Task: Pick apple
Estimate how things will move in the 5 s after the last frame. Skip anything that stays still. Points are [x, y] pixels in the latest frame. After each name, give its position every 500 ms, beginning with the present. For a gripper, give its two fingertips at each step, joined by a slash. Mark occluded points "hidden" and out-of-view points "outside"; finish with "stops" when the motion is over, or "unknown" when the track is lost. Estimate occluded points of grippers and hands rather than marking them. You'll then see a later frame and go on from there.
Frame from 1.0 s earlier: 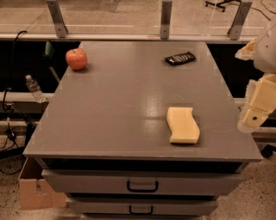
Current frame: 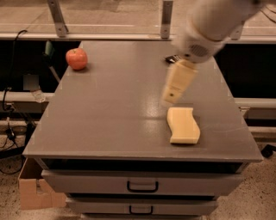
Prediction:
red apple: [76, 59] [76, 59] [76, 59] [76, 59] [76, 59] [76, 59] [76, 59] [77, 59] [77, 59] [79, 56] [79, 49]
robot gripper: [166, 104]/[173, 43] [145, 95]/[154, 41] [125, 86]/[135, 39] [105, 76]/[116, 37] [87, 66]/[97, 36] [71, 64]/[83, 40] [66, 64]/[77, 44] [66, 64]/[75, 48] [66, 64]/[73, 52] [70, 62]/[76, 48] [71, 56]/[77, 42]

